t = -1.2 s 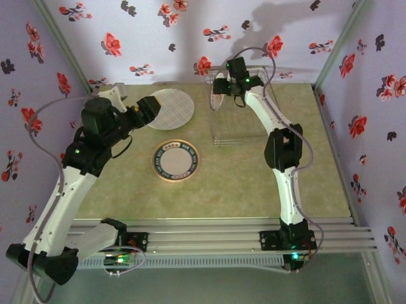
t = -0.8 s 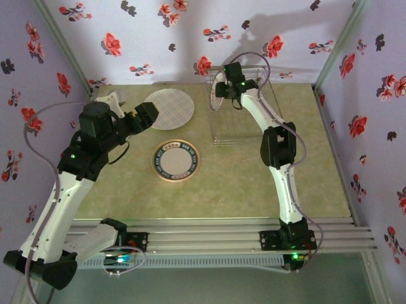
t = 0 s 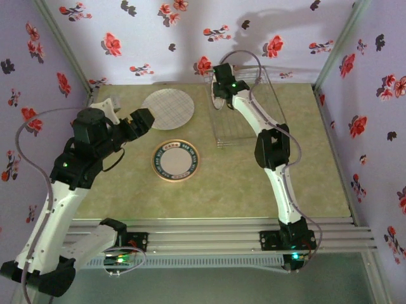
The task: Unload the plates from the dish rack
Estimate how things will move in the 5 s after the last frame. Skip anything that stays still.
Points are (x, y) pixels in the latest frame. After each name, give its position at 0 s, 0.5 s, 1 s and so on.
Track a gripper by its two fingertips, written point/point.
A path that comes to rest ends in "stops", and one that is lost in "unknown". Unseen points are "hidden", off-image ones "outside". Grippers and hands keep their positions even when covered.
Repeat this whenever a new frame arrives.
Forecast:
white plate with orange sunburst pattern: (219, 91) (221, 87) (237, 58) (231, 67) (224, 76) (220, 79) (222, 80) (214, 85) (204, 91) (188, 125) (173, 160)
robot's left gripper: (133, 121)/(147, 111) (134, 120)/(148, 110) (144, 112)/(158, 102) (181, 102)/(193, 91) (193, 98)/(201, 88) (198, 93)/(200, 89) (200, 91)/(201, 90) (195, 94)/(195, 93) (182, 100)/(182, 99) (156, 151)/(156, 151) (154, 165)/(154, 165)
robot's right gripper: (224, 86)/(226, 86) (226, 80)/(228, 80) (246, 57)/(248, 57) (254, 67)/(255, 68) (237, 76)/(237, 78) (233, 80)/(233, 82) (233, 82)/(234, 83) (234, 83)/(241, 92) (238, 87)/(250, 95) (227, 125)/(242, 122) (223, 127)/(238, 121)

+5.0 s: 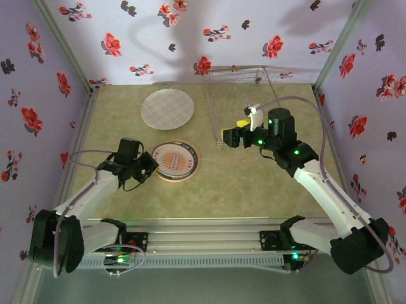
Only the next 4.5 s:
robot's left gripper: (154, 165)/(154, 165) (155, 168)/(157, 167) (152, 171)/(160, 162) (134, 167)/(151, 151) (105, 170)/(124, 153) (95, 167)/(117, 153) (100, 158)/(123, 150) (107, 148)/(128, 143) (107, 149)/(130, 144) (105, 153)/(127, 147)
robot's right gripper: (223, 127)/(238, 121) (222, 126)/(237, 120) (218, 128)/(231, 122) (251, 116)/(276, 118) (281, 145)/(304, 151) (272, 140)/(294, 143) (278, 138)/(299, 143) stops

